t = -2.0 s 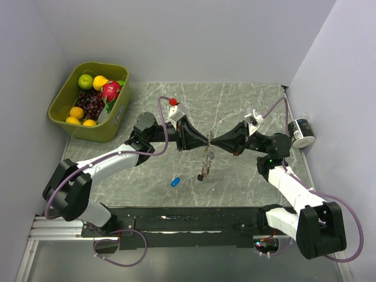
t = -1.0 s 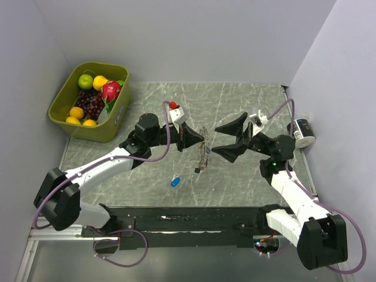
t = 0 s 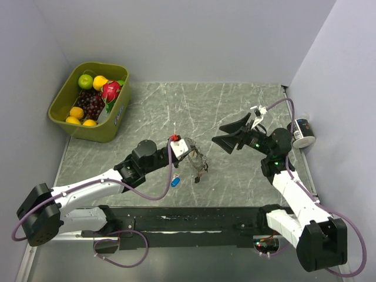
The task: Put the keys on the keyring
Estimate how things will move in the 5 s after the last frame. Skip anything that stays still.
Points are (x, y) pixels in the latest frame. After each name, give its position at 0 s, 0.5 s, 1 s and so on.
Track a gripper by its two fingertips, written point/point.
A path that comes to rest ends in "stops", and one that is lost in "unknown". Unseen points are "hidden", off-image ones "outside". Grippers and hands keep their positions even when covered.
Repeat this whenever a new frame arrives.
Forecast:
large metal keyring with keys: (196, 157) (191, 156) (171, 146) (157, 150) (154, 143) (146, 142) (143, 143) stops
key with blue tag: (175, 181) (175, 181) (175, 181) (175, 181) (175, 181) (175, 182) (173, 182) (174, 180) (180, 176) (182, 171) (182, 168)
robot's left gripper: (195, 147)/(195, 147) (191, 146)/(191, 146) (169, 140)/(169, 140) (155, 138)/(155, 138) (141, 131)/(141, 131) (137, 129)/(137, 129) (136, 129)/(136, 129) (136, 128)/(136, 128) (138, 129)/(138, 129) stops
robot's right gripper: (213, 137)/(220, 127) (212, 136)/(220, 128) (197, 152)/(207, 142) (190, 161)/(202, 150) (178, 177)/(189, 166) (173, 178)/(181, 171) (175, 178)/(177, 177) (177, 177)/(177, 177) (182, 172)/(182, 172) (182, 171)/(194, 164) (184, 168)/(194, 164)

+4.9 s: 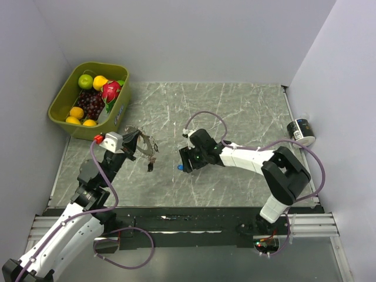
large metal keyring with keys: (144, 144) (144, 143) (145, 142) (147, 141) (146, 142) (147, 143) (154, 146) stops
key with blue tag: (182, 167) (183, 168) (184, 168) (184, 169) (184, 169) (185, 172) (186, 170) (188, 172) (193, 174) stops
robot's left gripper: (139, 130)/(139, 130) (140, 130)/(140, 130) (140, 131)/(140, 131) (141, 131)/(141, 131) (141, 131)/(141, 131) (143, 131)/(143, 131) (151, 136)/(151, 136) stops
robot's right gripper: (184, 170)/(194, 165) (183, 166)/(190, 163) (186, 166)/(189, 165) (186, 167)/(189, 165) (186, 168)/(188, 167) (188, 167)/(188, 167) (187, 163)/(187, 163) (189, 164)/(189, 164) (191, 171)/(198, 166) stops

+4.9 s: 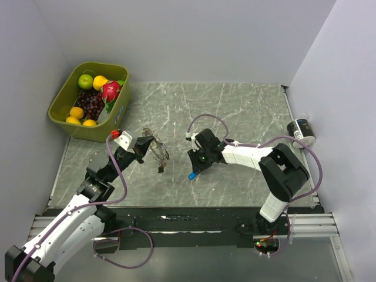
large metal keyring with keys: (156, 147) (158, 147) (158, 147) (159, 150) (168, 151) (182, 154) (189, 164) stops
key with blue tag: (193, 175) (192, 173) (189, 162) (200, 155) (204, 152) (204, 154) (198, 160) stops
robot's left gripper: (153, 136)/(153, 136) (153, 136)/(153, 136) (153, 138)/(153, 138) (156, 139)/(156, 139) (163, 143)/(163, 143) (181, 144)/(181, 144) (187, 152)/(187, 152) (188, 153)/(188, 153) stops
robot's right gripper: (193, 172)/(197, 169) (196, 170)/(196, 170) (191, 161)/(191, 161) (199, 151)/(199, 151) (204, 147)/(204, 147) (203, 149)/(203, 149) (198, 154)/(198, 154) (194, 156)/(194, 156) stops

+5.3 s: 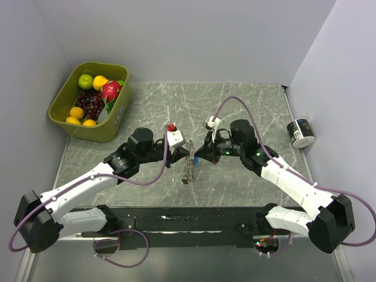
large metal keyring with keys: (189, 162) (187, 164) (188, 165) (188, 169) (189, 173) (190, 174) (191, 171) (192, 170) (195, 174) (194, 176) (193, 177)
key with blue tag: (196, 160) (193, 162) (192, 164) (192, 166) (193, 169) (195, 169) (197, 168) (199, 168) (201, 171) stops
robot's left gripper: (189, 153)/(189, 153) (187, 156)/(187, 156) (187, 156)/(187, 156) (187, 157)/(187, 157) (189, 161)/(189, 161) (191, 160)/(191, 160) (191, 160)/(191, 160) (191, 159)/(191, 160) (193, 140)/(195, 157) (197, 156)/(197, 165) (196, 160)/(196, 167)
robot's right gripper: (194, 154)/(194, 154) (193, 156)/(193, 156) (191, 160)/(195, 152) (197, 165)/(201, 147) (195, 167)/(194, 156) (193, 164)/(193, 157) (193, 159)/(194, 158) (194, 159)/(194, 159) (196, 163)/(196, 163) stops

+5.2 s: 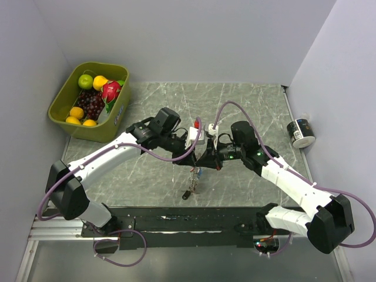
large metal keyring with keys: (193, 177) (193, 177) (193, 177) (194, 177) (195, 176) (198, 166) (200, 164) (198, 164) (197, 163) stops
key with blue tag: (200, 172) (199, 172) (200, 172) (200, 172) (201, 171) (201, 165) (204, 159) (204, 160) (202, 161) stops
robot's left gripper: (196, 161)/(196, 165) (195, 160)/(195, 165) (195, 160)/(195, 165) (196, 165)/(196, 165) (197, 162)/(197, 162) (198, 155)/(198, 155) (199, 154)/(199, 154) (199, 153)/(199, 153) (196, 153)/(196, 153) stops
robot's right gripper: (195, 164)/(195, 164) (195, 164)/(195, 164) (195, 164)/(195, 164) (196, 165)/(196, 165) (196, 166)/(198, 160) (199, 156)/(205, 143) (203, 149)/(207, 143) (203, 151)/(203, 151) (202, 152)/(202, 152) (200, 154)/(200, 154) (200, 158)/(200, 157)

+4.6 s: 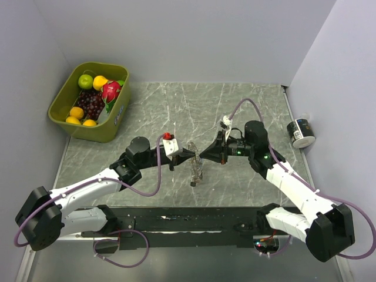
large metal keyring with keys: (196, 163) (194, 161) (196, 162) (198, 166) (198, 166) (197, 166) (194, 172) (190, 183) stops
key with blue tag: (200, 162) (199, 160) (200, 162) (203, 166) (203, 167) (203, 168) (200, 171) (195, 179) stops
robot's left gripper: (195, 153)/(195, 153) (195, 150)/(195, 150) (196, 151)/(196, 151) (198, 155)/(198, 155) (199, 156)/(199, 156) (198, 155)/(198, 155) (196, 143)/(197, 161) (194, 161)/(193, 173) (194, 164)/(193, 172) stops
robot's right gripper: (200, 155)/(200, 155) (200, 161)/(201, 158) (205, 164)/(208, 149) (202, 162)/(204, 153) (201, 157)/(201, 156) (201, 155)/(201, 155) (196, 160)/(196, 160) (193, 170)/(193, 170) stops

